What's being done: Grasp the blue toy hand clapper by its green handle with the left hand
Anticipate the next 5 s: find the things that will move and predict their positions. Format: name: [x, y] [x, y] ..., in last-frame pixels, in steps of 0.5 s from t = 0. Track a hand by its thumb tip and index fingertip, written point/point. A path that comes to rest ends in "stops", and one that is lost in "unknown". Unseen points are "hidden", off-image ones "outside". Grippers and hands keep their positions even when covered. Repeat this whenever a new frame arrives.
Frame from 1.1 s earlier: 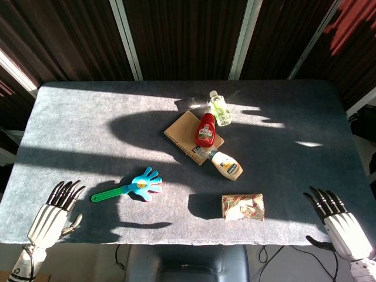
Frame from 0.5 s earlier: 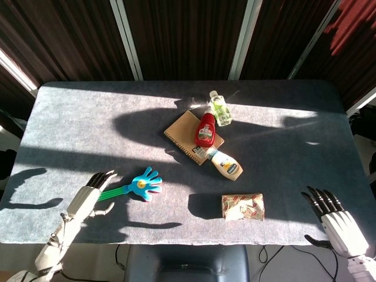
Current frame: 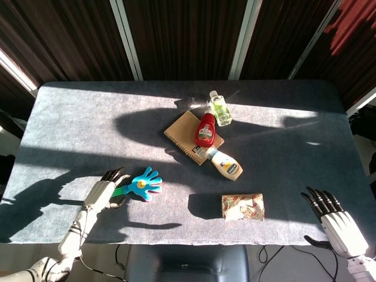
blue toy hand clapper with green handle: [132, 187] [132, 187] [130, 186] [129, 186] [131, 183] [131, 171] [96, 152] [147, 195] [93, 147] [134, 172] [144, 182]
left robot hand: [125, 198]/[130, 176] [124, 197]/[129, 177] [124, 194]/[128, 182] [123, 193]/[126, 182] [125, 189]/[128, 182] [123, 181]/[124, 172] [95, 169]/[95, 157] [136, 198]/[142, 189] [92, 166]/[93, 154] [125, 180]/[128, 171] [119, 194]/[123, 181]

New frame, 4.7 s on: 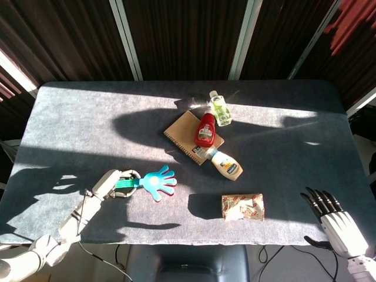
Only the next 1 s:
blue toy hand clapper with green handle: [147, 183] [143, 181] [139, 180]
left robot hand: [136, 187]/[140, 179] [109, 199]/[111, 182] [81, 210]/[83, 185]

